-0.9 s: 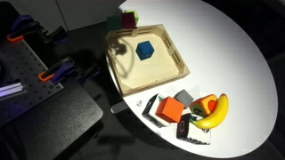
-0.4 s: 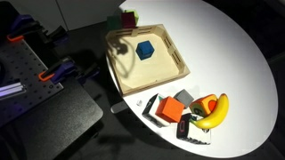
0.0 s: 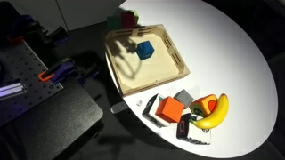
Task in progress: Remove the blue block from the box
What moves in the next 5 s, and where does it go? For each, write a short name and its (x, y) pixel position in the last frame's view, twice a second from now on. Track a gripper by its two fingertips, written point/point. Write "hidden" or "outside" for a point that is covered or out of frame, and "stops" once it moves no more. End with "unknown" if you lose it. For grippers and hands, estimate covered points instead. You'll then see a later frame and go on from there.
gripper: outside outside (170, 10)/outside (170, 11)/outside (166, 17)/outside (163, 30)/(148, 14) (157, 40)/(144, 25) (154, 46)/(141, 32) (154, 49)/(142, 35) (154, 51)/(142, 37) (151, 51)/(144, 43)

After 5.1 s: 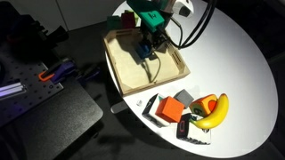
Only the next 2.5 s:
blue block: (144, 49) (154, 50) (168, 56) (176, 73) (171, 88) (171, 88)
gripper: (151, 51)/(144, 43) (162, 51)/(155, 43) (175, 59)/(168, 48) (185, 78)/(179, 65) (190, 88)/(182, 65) (190, 71)/(179, 48)

